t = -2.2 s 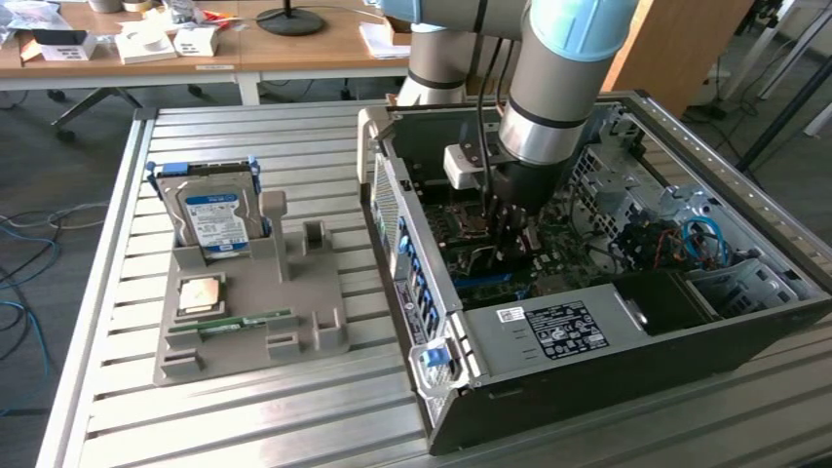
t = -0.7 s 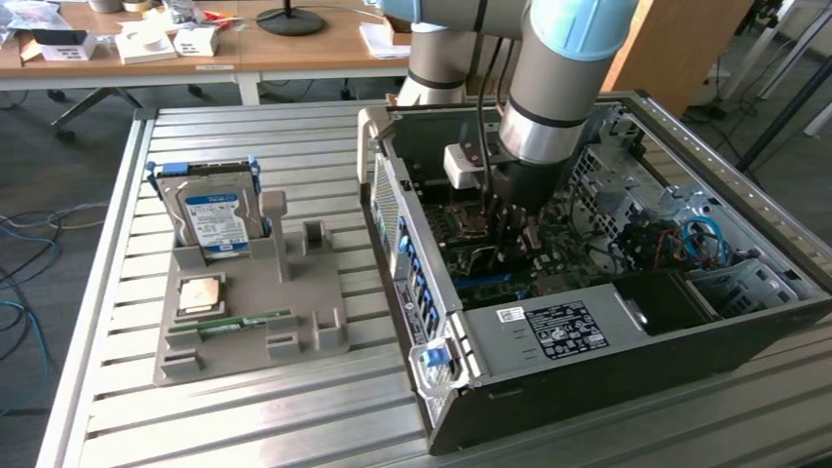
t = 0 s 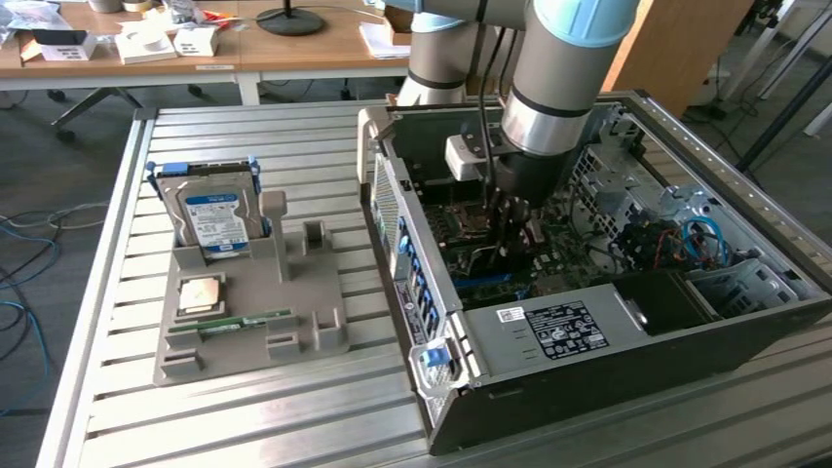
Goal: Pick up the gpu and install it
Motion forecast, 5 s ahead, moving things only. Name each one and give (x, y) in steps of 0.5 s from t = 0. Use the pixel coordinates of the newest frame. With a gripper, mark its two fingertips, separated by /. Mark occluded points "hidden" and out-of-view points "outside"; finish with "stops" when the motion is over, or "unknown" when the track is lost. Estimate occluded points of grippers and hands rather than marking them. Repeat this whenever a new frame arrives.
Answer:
gripper: (492, 248)/(499, 262) (494, 242)/(501, 256) (497, 233)/(504, 248) (500, 224)/(508, 239) (502, 216)/(511, 231) (504, 211)/(512, 226) (506, 206)/(514, 221) stops

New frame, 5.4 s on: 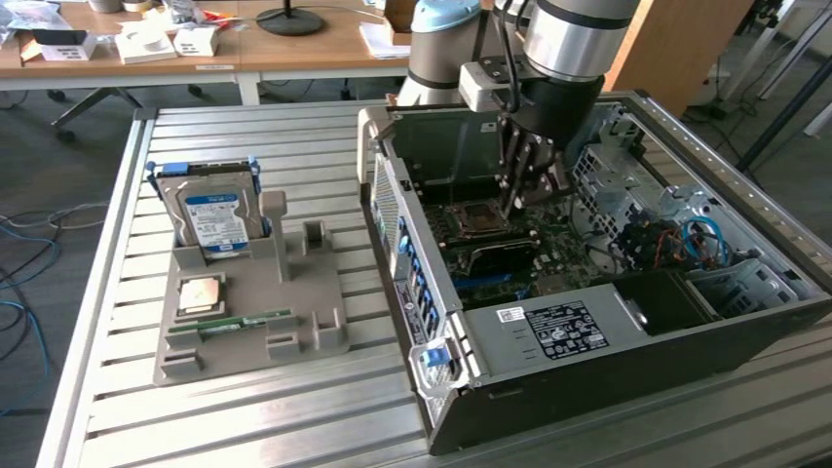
gripper: (507, 205)/(514, 218) (510, 211)/(511, 213) (510, 212)/(511, 212) (509, 212)/(509, 212) (504, 212)/(504, 213) (504, 212)/(504, 213) (503, 214)/(503, 214) (502, 216)/(502, 217) (501, 221)/(501, 221) stops

